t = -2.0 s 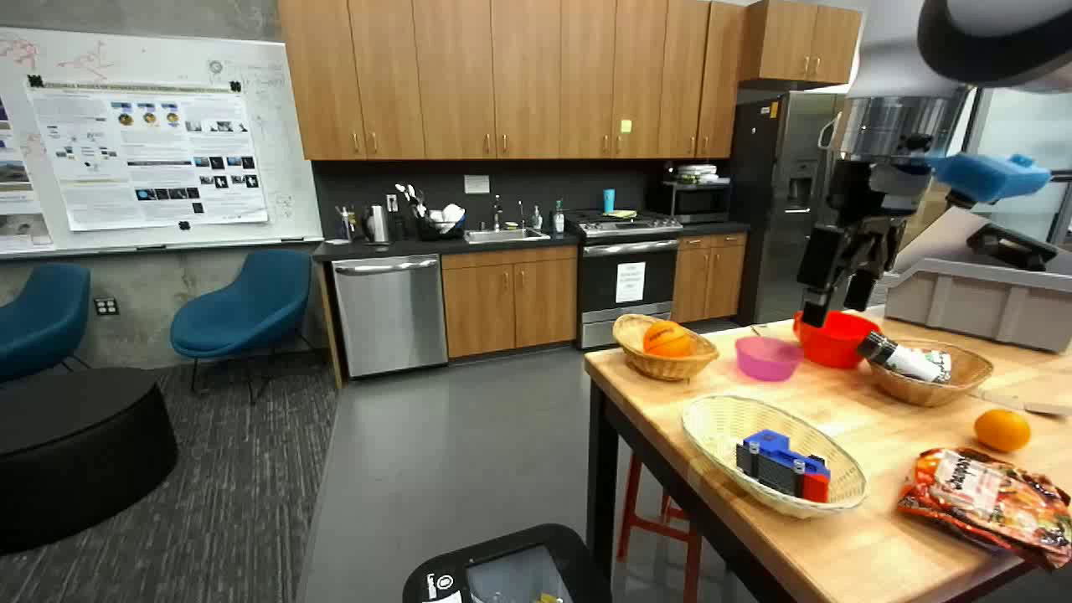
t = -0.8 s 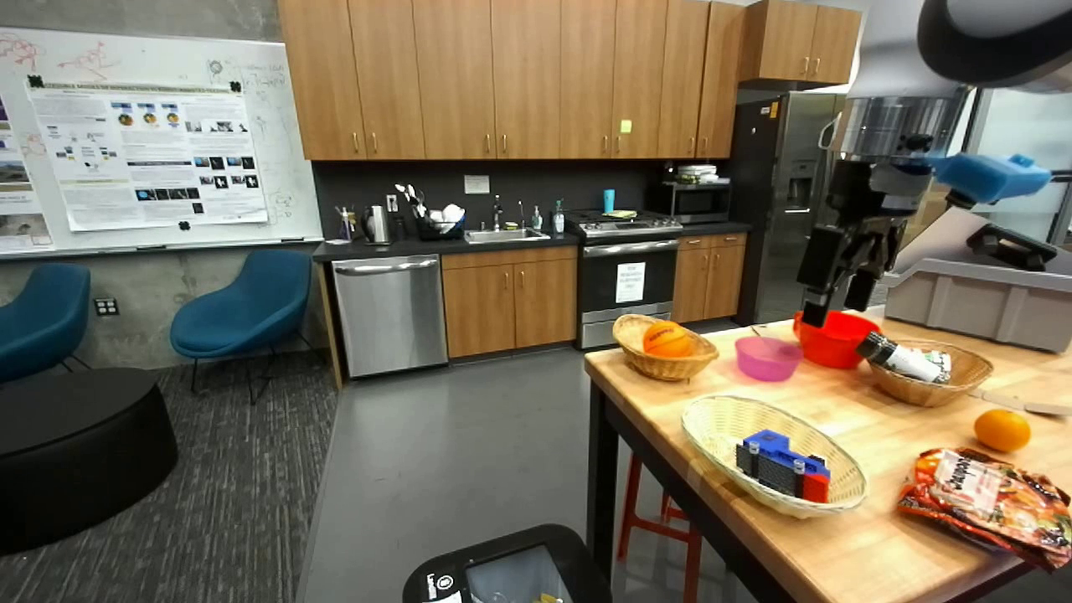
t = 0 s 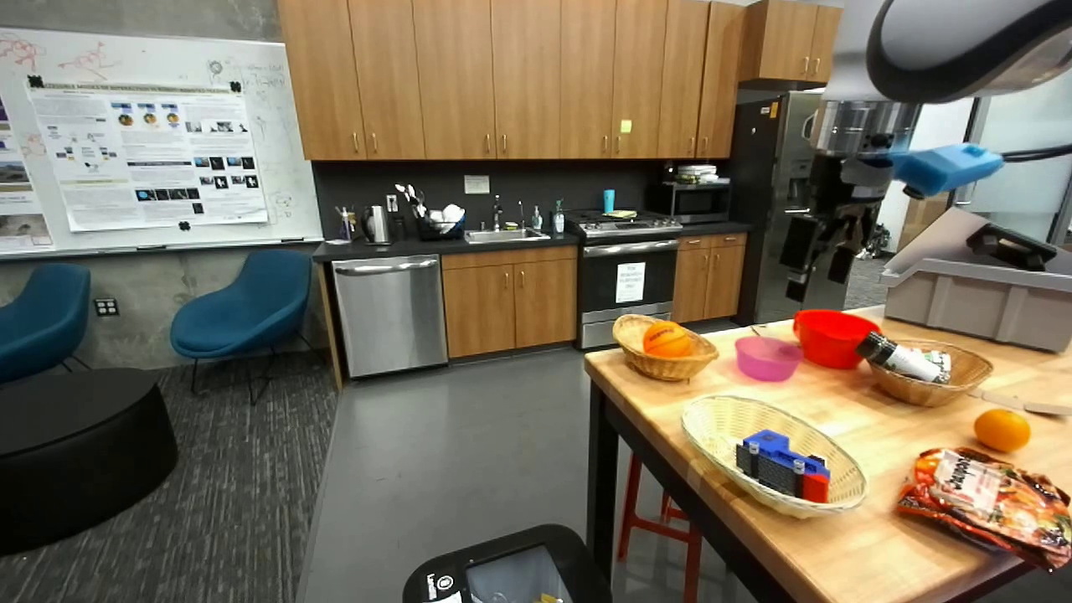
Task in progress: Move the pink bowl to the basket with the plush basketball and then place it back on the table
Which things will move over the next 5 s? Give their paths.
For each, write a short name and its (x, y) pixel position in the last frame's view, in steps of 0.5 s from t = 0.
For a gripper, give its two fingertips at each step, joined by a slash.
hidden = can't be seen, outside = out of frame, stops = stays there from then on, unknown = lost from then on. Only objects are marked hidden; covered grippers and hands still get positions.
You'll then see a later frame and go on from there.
gripper: (831, 283)/(794, 299) (796, 250)/(764, 264) (810, 255)/(787, 271) (758, 257)/(736, 268) (743, 285)/(718, 294) (778, 315)/(750, 323) (779, 323)/(749, 331) (761, 318)/(731, 328) (756, 318)/(723, 330) (775, 328)/(744, 342) (780, 325)/(749, 340)

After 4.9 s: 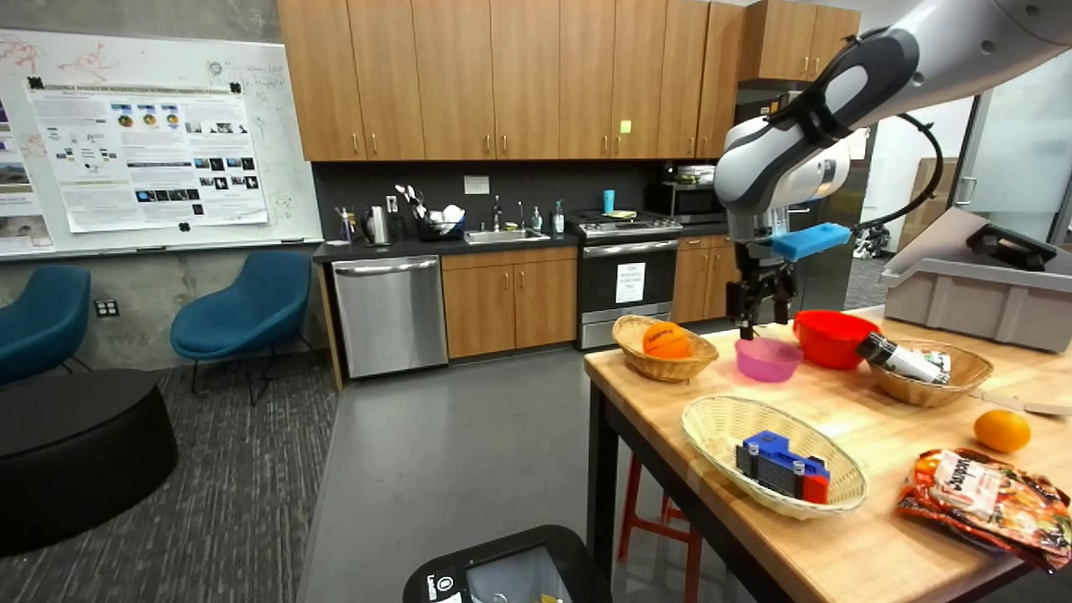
pink bowl: (767, 358) (767, 358) (767, 358) (771, 357) (774, 356) (774, 352) (779, 341) (791, 324) (803, 308) (792, 300) (773, 296)
gripper: (780, 326)/(749, 340) (780, 325)/(749, 340) (780, 329)/(749, 343) (776, 355)/(749, 372) (775, 353)/(758, 368) (764, 358)/(760, 361) (759, 350)/(758, 351) (767, 324)/(766, 325) (782, 313)/(781, 314) (806, 324)/(806, 325) (784, 317)/(784, 318)

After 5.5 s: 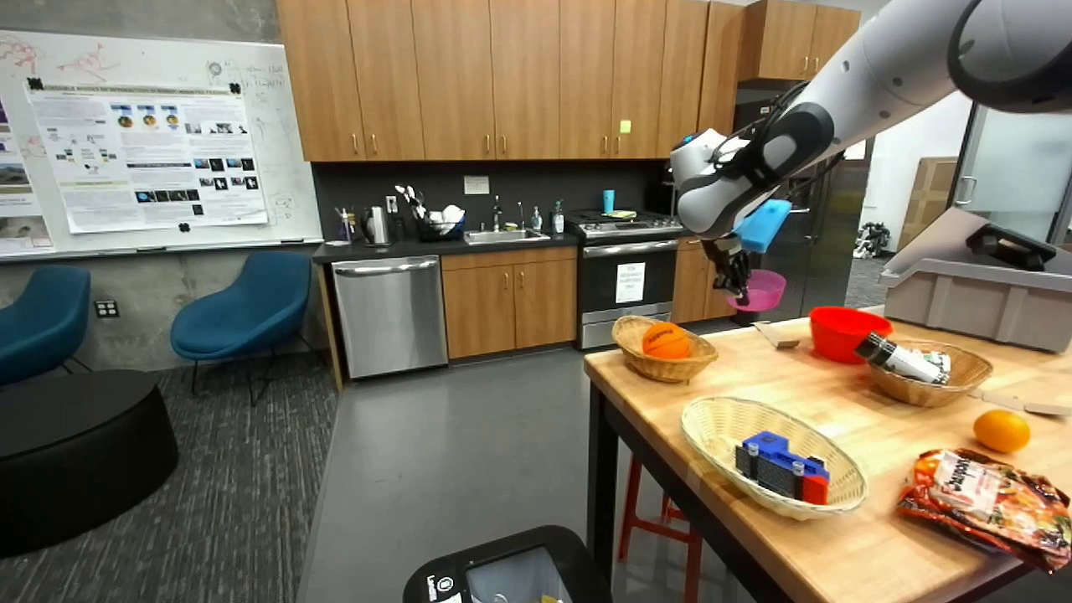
pink bowl: (755, 291) (710, 288) (673, 290) (660, 298) (671, 307) (682, 306) (688, 298) (686, 302) (678, 314) (683, 315) (699, 312)
gripper: (745, 303)/(744, 304) (699, 299)/(698, 301) (661, 296)/(661, 297) (654, 314)/(654, 315) (668, 320)/(668, 321) (677, 317)/(676, 317) (687, 302)/(687, 303) (681, 308)/(681, 309) (671, 324)/(671, 325) (670, 323)/(670, 324) (690, 321)/(689, 322)

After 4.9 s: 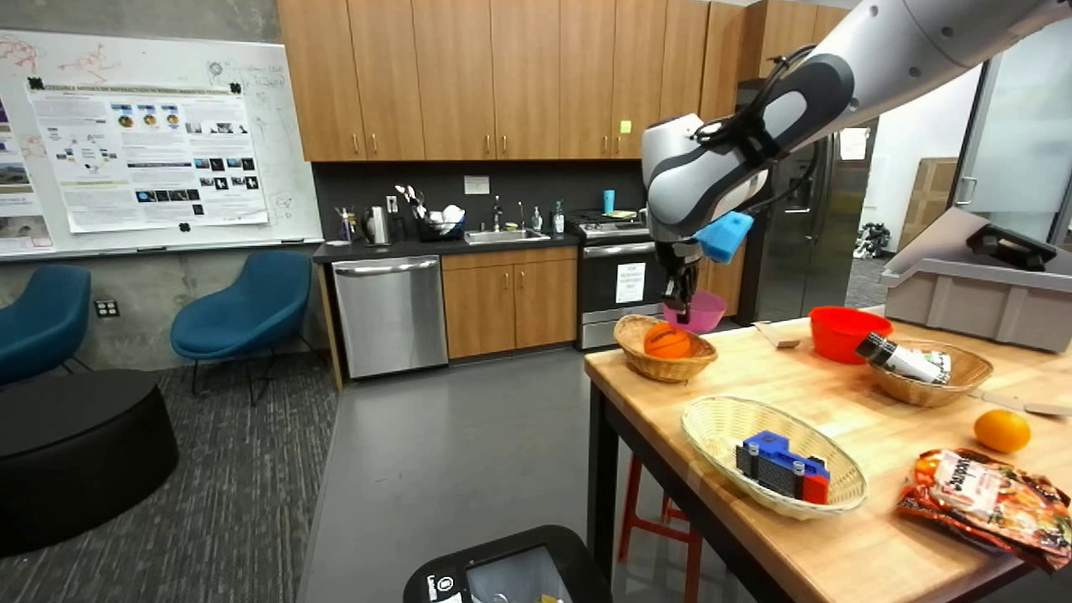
pink bowl: (693, 312) (701, 309) (692, 320) (688, 329) (686, 335) stops
gripper: (685, 321)/(684, 322) (691, 320)/(691, 321) (683, 326)/(682, 327) (682, 345)/(681, 346) (686, 341)/(682, 348) (688, 337)/(680, 351) (702, 321)/(688, 344) (724, 309)/(705, 331) (736, 315)/(709, 334) (759, 347)/(726, 364) (761, 354)/(728, 372)

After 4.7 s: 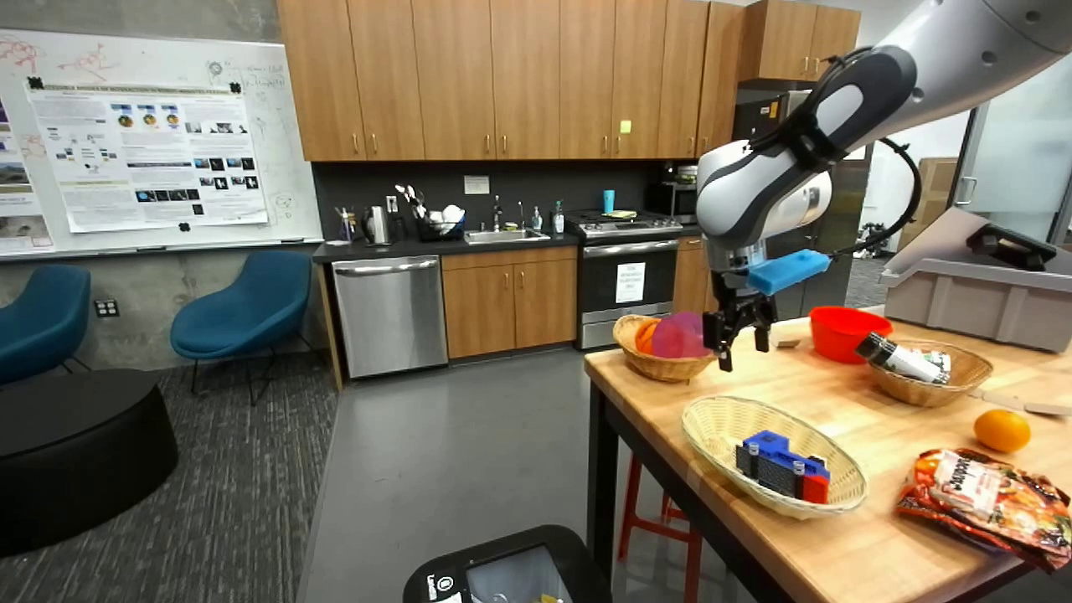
gripper: (761, 353)/(728, 371) (761, 354)/(728, 372) (761, 354)/(728, 372) (769, 357)/(735, 375) (785, 307)/(748, 326) (758, 291)/(719, 310) (729, 301)/(688, 316) (709, 302)/(667, 313) (715, 322)/(670, 332) (709, 339)/(659, 342) (694, 335)/(644, 332)

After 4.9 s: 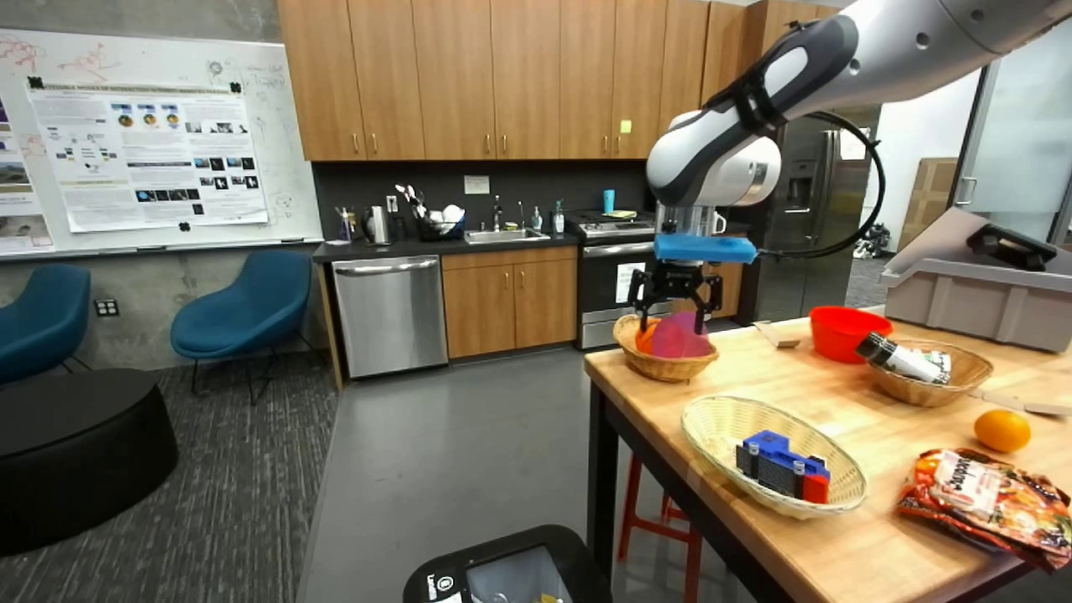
pink bowl: (680, 337) (680, 337) (680, 337) (694, 335) (710, 330) (733, 308) (763, 300) (810, 330) (837, 360) (827, 365) (814, 371)
orange plush basketball: (660, 342) (660, 342) (660, 342) (668, 343) (676, 343) stops
gripper: (695, 335)/(645, 332) (693, 339)/(643, 336) (696, 337)/(648, 335) (685, 337)/(662, 337) (676, 335)/(674, 335) (693, 318)/(691, 318) (731, 297)/(729, 298) (779, 332)/(776, 333) (802, 371)/(800, 372) (790, 375)/(788, 376) (791, 376)/(789, 376)

